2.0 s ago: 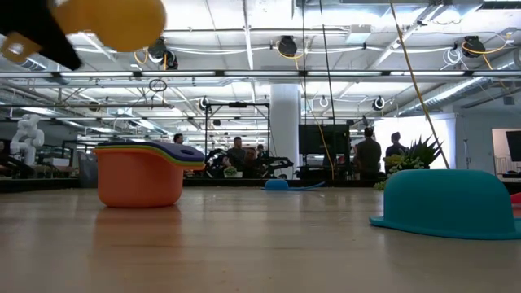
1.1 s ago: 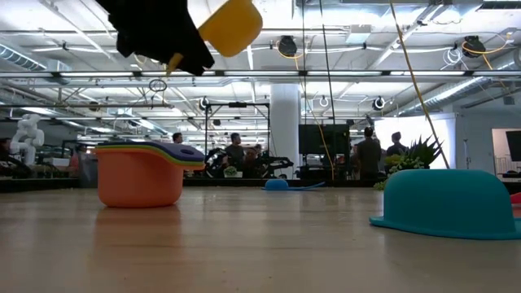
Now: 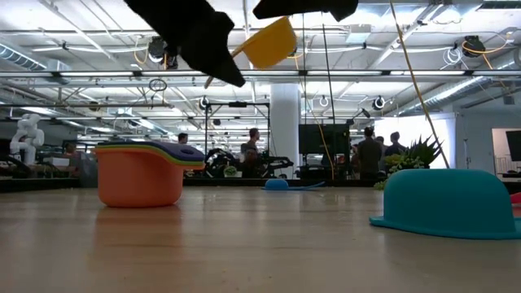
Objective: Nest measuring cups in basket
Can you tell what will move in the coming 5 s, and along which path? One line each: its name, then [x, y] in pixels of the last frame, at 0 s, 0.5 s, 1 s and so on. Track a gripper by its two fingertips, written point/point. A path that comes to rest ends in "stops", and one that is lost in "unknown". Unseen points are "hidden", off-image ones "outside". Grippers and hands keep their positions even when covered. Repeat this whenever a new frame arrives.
yellow measuring cup: [260, 46] [269, 49] [271, 53] [271, 55] [271, 53] [288, 52] [321, 12] hidden hidden hidden [431, 0]
robot's left gripper: [234, 77]/[240, 82] [243, 65]/[249, 72] [243, 63]/[248, 69] [243, 62]/[248, 69] [242, 38]/[251, 45] outside outside outside outside outside outside
robot's right gripper: [253, 17]/[259, 4] [262, 47]/[266, 32] [268, 51]/[268, 48] [269, 55]/[269, 54] [272, 58]/[272, 58] [301, 47]/[301, 47] outside outside outside outside outside

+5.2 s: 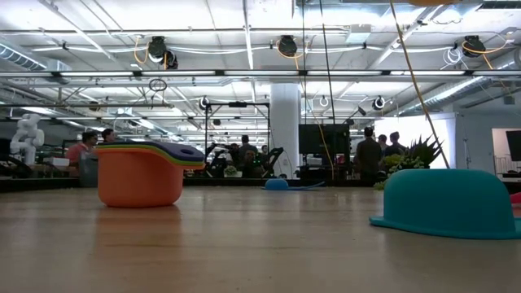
yellow measuring cup: [431, 0] [391, 0] [322, 2] [282, 23] [243, 44] [221, 56] [225, 52] [226, 48] [215, 27] [190, 13] [159, 31]
robot's left gripper: outside outside outside [222, 47]/[222, 46] [201, 55]/[200, 54] [199, 54]/[199, 54] [208, 48]/[207, 47] [205, 39]/[200, 29] [146, 8]/[151, 5] [131, 13]/[135, 12] [118, 44]/[121, 41]
robot's right gripper: outside outside outside [319, 21]/[311, 4] [278, 34]/[271, 0] [273, 14]/[270, 1] [272, 1]/[272, 1] outside [268, 13]/[268, 13] outside outside

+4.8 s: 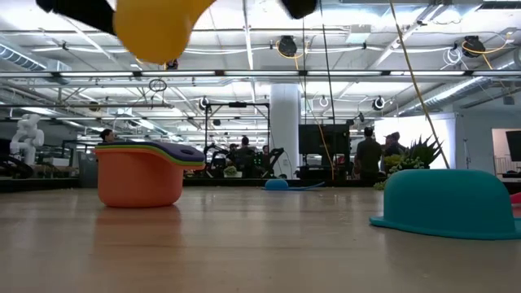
yellow measuring cup: [164, 15] [151, 55] [153, 65] [158, 87] [156, 102] [154, 109] [152, 115] [151, 126] [149, 142] [147, 159] [147, 159]
robot's left gripper: [123, 34]/[126, 32] [118, 45]/[120, 42] [123, 49]/[126, 47] stops
robot's right gripper: outside [194, 4]/[194, 4] [199, 19]/[199, 19] [200, 41]/[200, 41] [197, 59]/[197, 59] [194, 63]/[194, 61] [184, 73]/[185, 67] [175, 83]/[179, 63] [161, 97]/[165, 75] [150, 109]/[154, 87] [151, 87]/[155, 65]

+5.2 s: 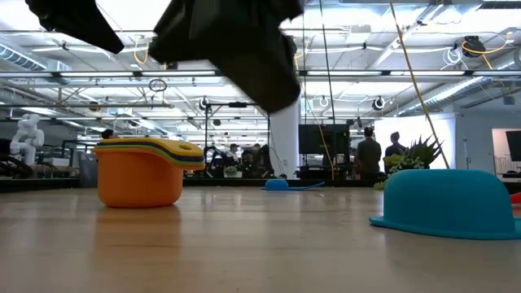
teal measuring cup: [454, 207] [454, 207] [454, 207] [454, 207] [454, 207] [454, 207] [454, 207] [456, 207] [456, 206] [432, 192] [424, 177]
robot's left gripper: [121, 52]/[123, 50] [125, 48]/[127, 46] [130, 42]/[132, 39] [130, 42]/[132, 39] [133, 38]/[135, 35] [133, 38]/[135, 35] [134, 38]/[135, 34] [135, 36]/[137, 32] stops
robot's right gripper: [153, 57]/[159, 38] [186, 7]/outside outside outside outside outside outside outside outside outside outside

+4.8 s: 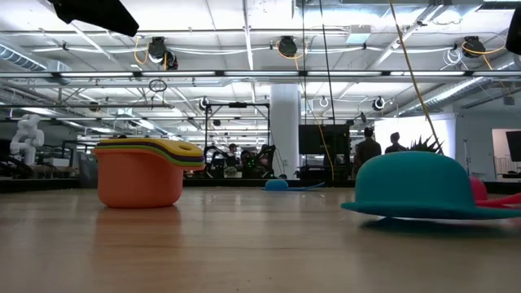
teal measuring cup: [427, 190] [419, 159] [391, 23] hidden hidden hidden hidden hidden hidden hidden hidden
robot's left gripper: [137, 34]/[138, 30] [137, 34]/[138, 30] [150, 12]/[150, 7] outside outside outside outside outside outside outside outside

